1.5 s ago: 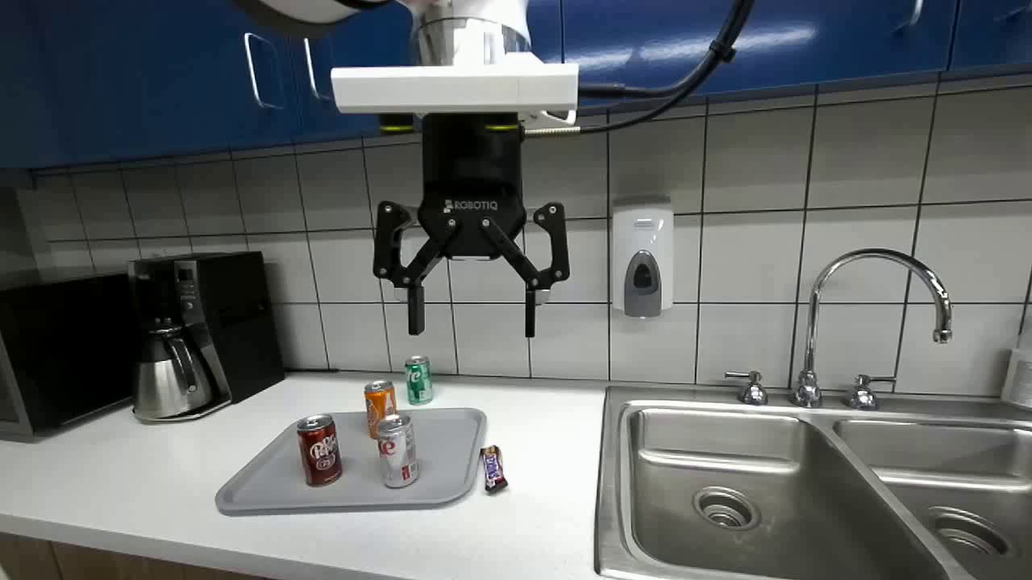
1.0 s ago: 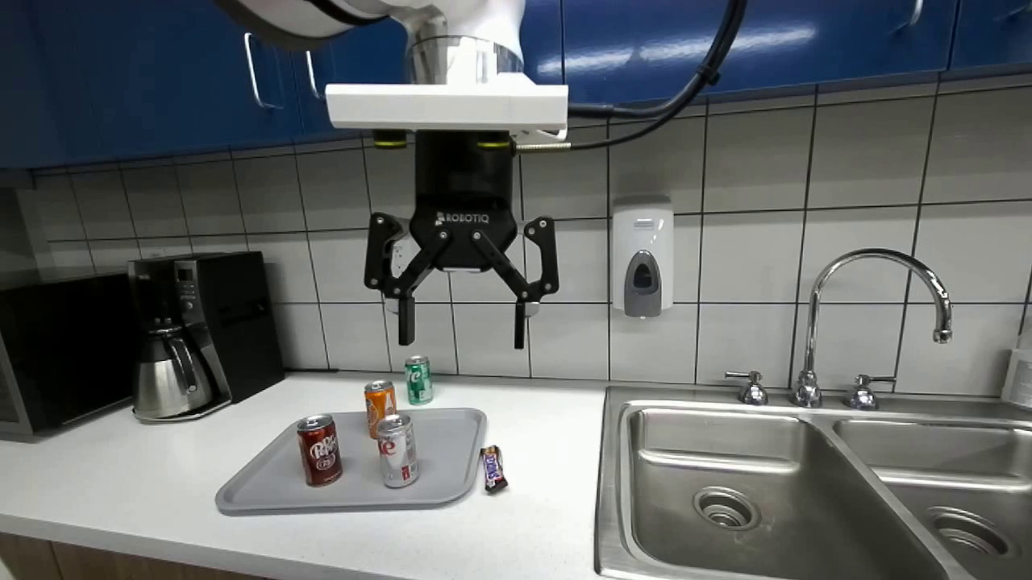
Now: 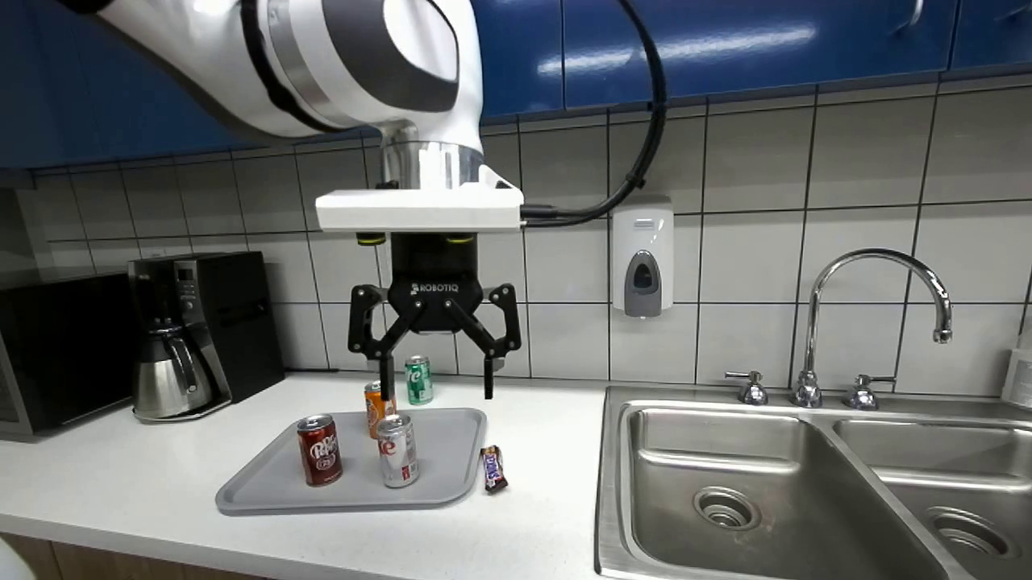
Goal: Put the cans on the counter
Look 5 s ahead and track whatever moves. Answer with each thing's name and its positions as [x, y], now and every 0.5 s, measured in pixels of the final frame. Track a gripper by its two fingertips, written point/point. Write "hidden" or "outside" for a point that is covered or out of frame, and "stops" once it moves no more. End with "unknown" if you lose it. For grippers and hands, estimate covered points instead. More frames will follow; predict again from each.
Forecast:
gripper: [488, 396]/[395, 400] [465, 413]/[385, 419] [438, 417]/[367, 425] [428, 412]/[364, 421] [429, 412]/[369, 421] [429, 413]/[369, 422] [429, 417]/[371, 428] [425, 424]/[368, 435] [423, 432]/[367, 443] stops

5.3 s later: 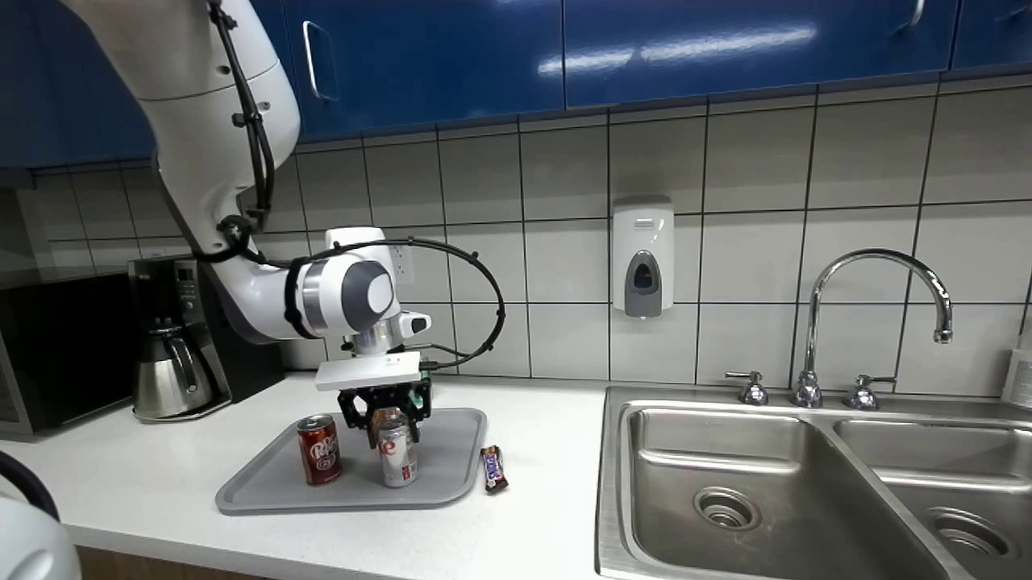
silver Diet Coke can: [398, 451] [401, 451] [434, 441] [472, 434] [511, 439] [523, 451] [520, 465] [517, 476] stops
gripper: [416, 438]/[375, 445] [416, 439]/[381, 445] [441, 430]/[406, 435] [490, 422]/[453, 426] [532, 428]/[494, 431] [542, 441]/[504, 443] [540, 455]/[501, 457] [536, 468]/[497, 471] [537, 468]/[494, 472] [544, 458]/[486, 465] [540, 431]/[483, 440]

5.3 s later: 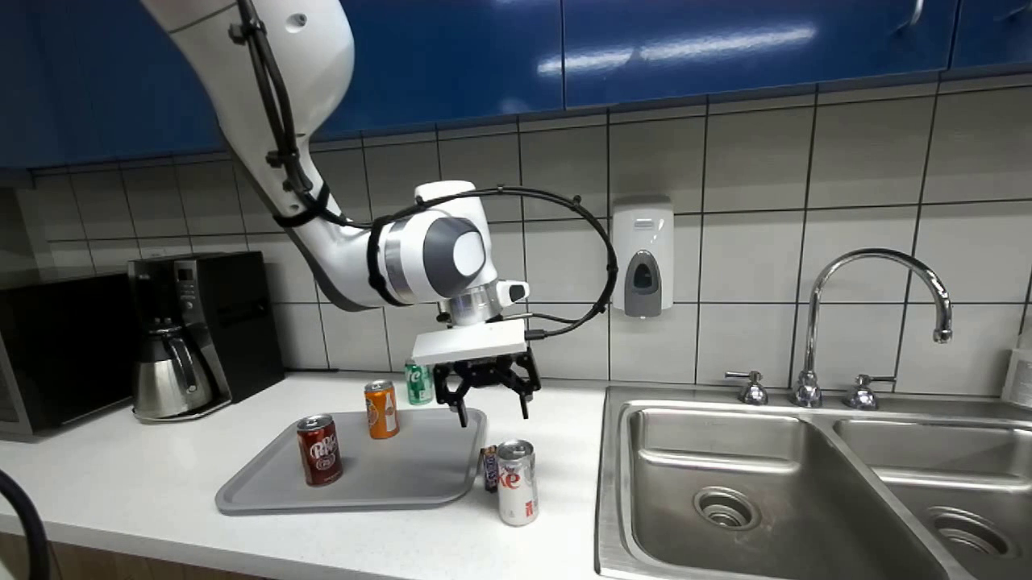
gripper: [524, 416]/[468, 426] [471, 401]/[417, 409] [419, 399]/[365, 406] [371, 399]/[315, 405] [342, 401]/[284, 408] [338, 414]/[281, 423] [343, 423]/[287, 435] [347, 424]/[293, 437] [348, 425]/[294, 437] [348, 427]/[295, 438] [341, 432]/[305, 441]

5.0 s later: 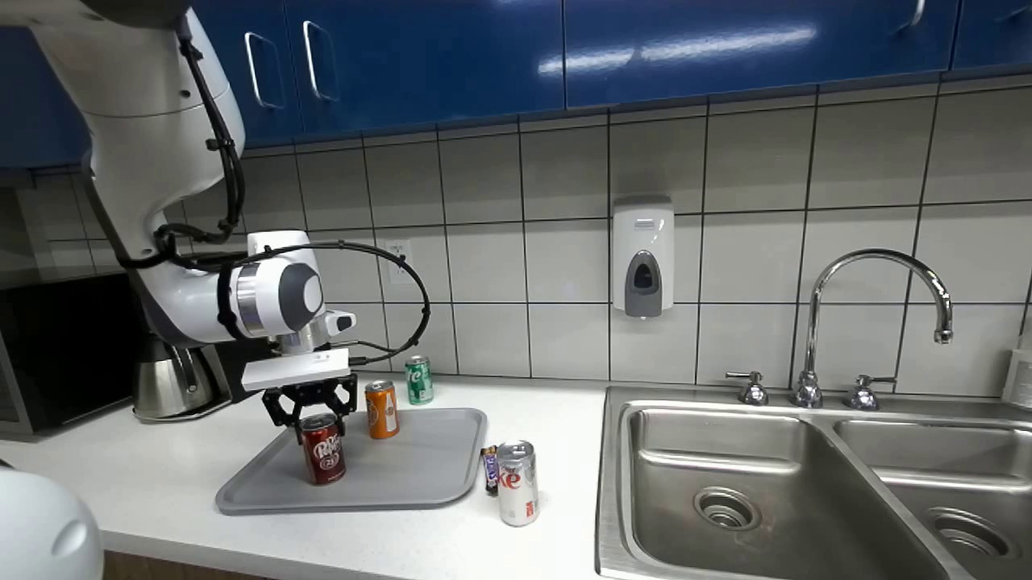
dark red Dr Pepper can: [324, 449] [350, 431] [375, 413] [416, 407] [466, 408] [517, 409] [550, 416] [551, 428] [550, 435] stops
gripper: [341, 432]/[305, 441] [347, 429]/[311, 437] [383, 399]/[348, 406] [436, 388]/[403, 394] [492, 383]/[458, 387] [538, 396]/[504, 398] [570, 406]/[537, 406] [570, 420]/[537, 419] [569, 425]/[537, 424] [571, 426]/[531, 424] [574, 406]/[526, 404]

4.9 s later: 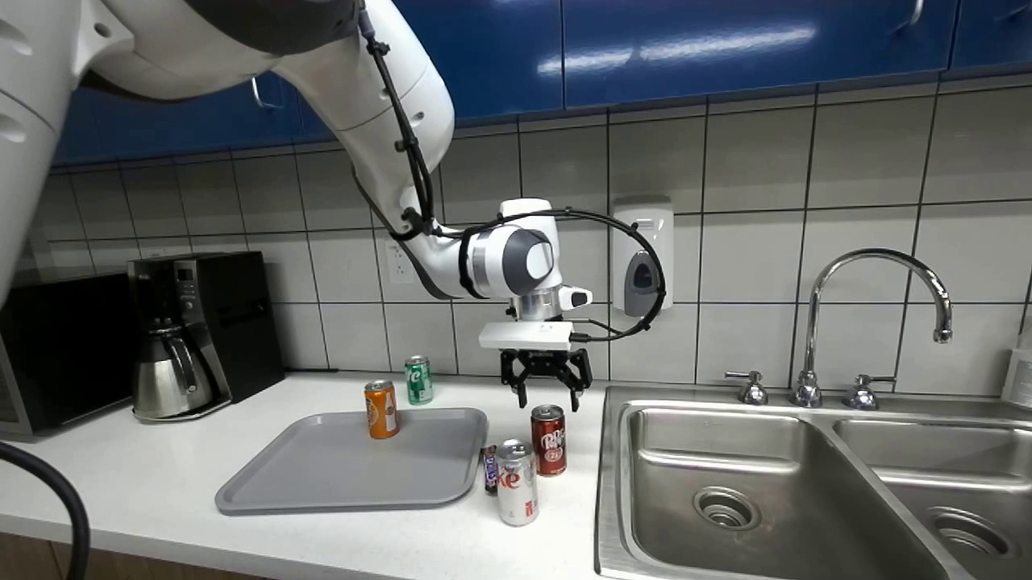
gripper: [575, 410]/[526, 408] [559, 385]/[511, 385] [515, 375]/[468, 377] [469, 369]/[422, 373] [430, 363]/[384, 368] [410, 367]/[365, 371] [406, 378]/[362, 383] [405, 385]/[361, 391] [406, 394]/[362, 400] [401, 401]/[365, 405] [398, 402]/[369, 406]

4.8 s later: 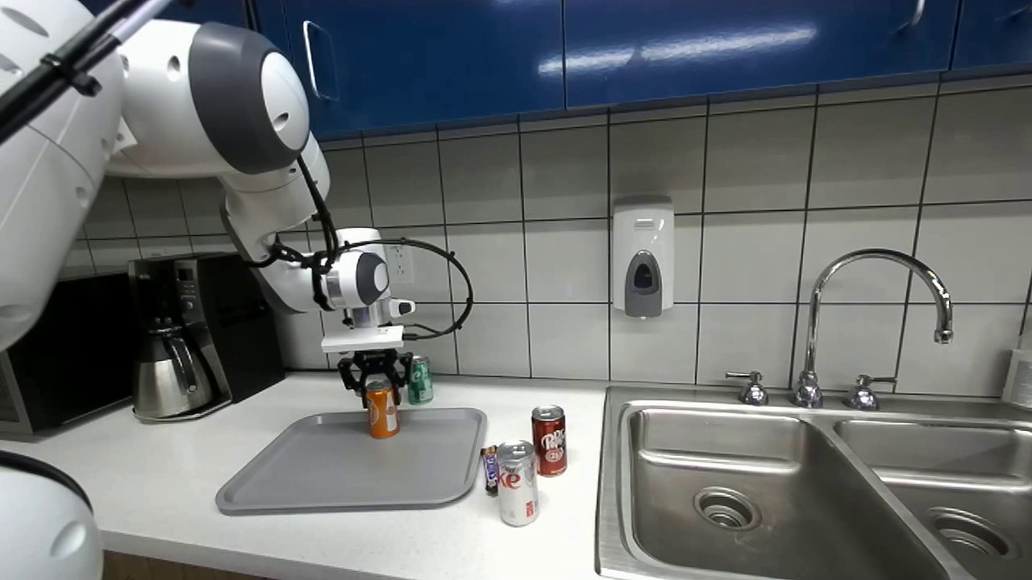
orange soda can: [382, 409] [388, 402] [419, 387] [453, 372] [481, 380] [510, 390] [527, 397] [527, 400] stops
gripper: [398, 403]/[369, 406] [403, 396]/[374, 400] [430, 378]/[403, 381] [467, 368]/[440, 371] [503, 369]/[476, 372] [536, 384]/[509, 386] [544, 393]/[516, 395] [542, 395]/[514, 397] [543, 398]/[514, 400] [542, 404]/[513, 405] [548, 396]/[507, 399]

